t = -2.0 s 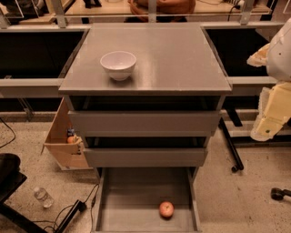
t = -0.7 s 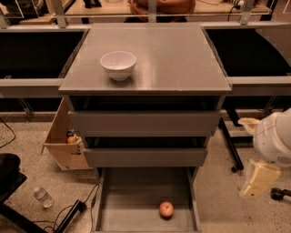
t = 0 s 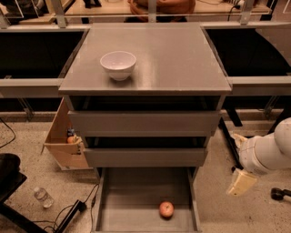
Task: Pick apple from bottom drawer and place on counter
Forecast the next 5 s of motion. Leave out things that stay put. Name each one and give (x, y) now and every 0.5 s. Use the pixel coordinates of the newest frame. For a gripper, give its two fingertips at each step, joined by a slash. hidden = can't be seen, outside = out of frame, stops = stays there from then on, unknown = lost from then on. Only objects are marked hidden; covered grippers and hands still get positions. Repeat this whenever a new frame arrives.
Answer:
white gripper with yellow fingers: (229, 193)/(233, 135) (220, 199)/(226, 145) (210, 205)/(219, 155) (201, 209)/(212, 164) (193, 212)/(204, 173) (191, 212)/(202, 173) (185, 212)/(193, 175) (179, 216)/(185, 180) (174, 219)/(180, 184) (170, 220)/(175, 188) (166, 218)/(169, 195)

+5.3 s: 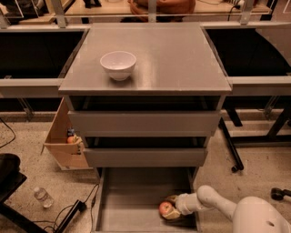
white gripper with yellow fingers: (164, 216)/(165, 199) (164, 216)/(165, 199) (164, 216)/(165, 199) (164, 216)/(165, 199) (164, 216)/(165, 199) (166, 223)/(170, 193) (166, 224)/(170, 193) (164, 222)/(168, 196) (162, 218)/(164, 200) (163, 218)/(165, 200) (165, 218)/(167, 200)

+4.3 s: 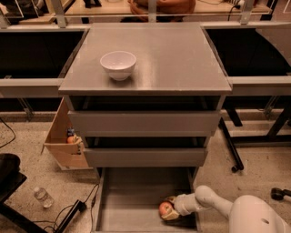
red apple: (166, 209) (168, 210) (178, 211) (191, 212) (204, 203) (216, 188) (224, 180) (238, 163) (248, 122) (249, 81) (243, 52)
white gripper with yellow fingers: (162, 218)/(164, 200) (164, 218)/(167, 200) (174, 220)/(176, 201) (187, 223)/(188, 201) (199, 214)/(201, 191) (211, 199)/(213, 176) (218, 191)/(220, 167) (230, 174)/(233, 149) (238, 132)/(243, 109) (239, 88)/(245, 70) (232, 56)/(240, 44)

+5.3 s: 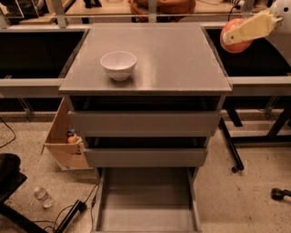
red apple: (237, 35) (227, 32) (207, 19) (189, 13) (178, 26) (177, 32) (170, 33) (159, 35) (155, 38) (153, 42) (154, 47)
white gripper with yellow fingers: (225, 39)/(235, 30) (214, 34)/(225, 27) (194, 19)/(207, 14) (176, 12)/(192, 9) (165, 25)/(183, 22) (165, 30)/(183, 27) (157, 31)/(176, 29) (146, 34)/(165, 31) (143, 37)/(161, 34) (142, 41)/(159, 38) (142, 47)/(160, 44)

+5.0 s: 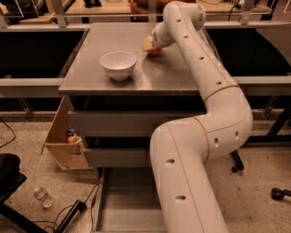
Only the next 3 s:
white gripper with yellow fingers: (142, 47)/(160, 44) (142, 48)/(160, 44) (142, 49)/(160, 45) (139, 50)/(162, 45) (134, 51)/(168, 45) (135, 42)/(170, 36) (143, 29)/(181, 22)

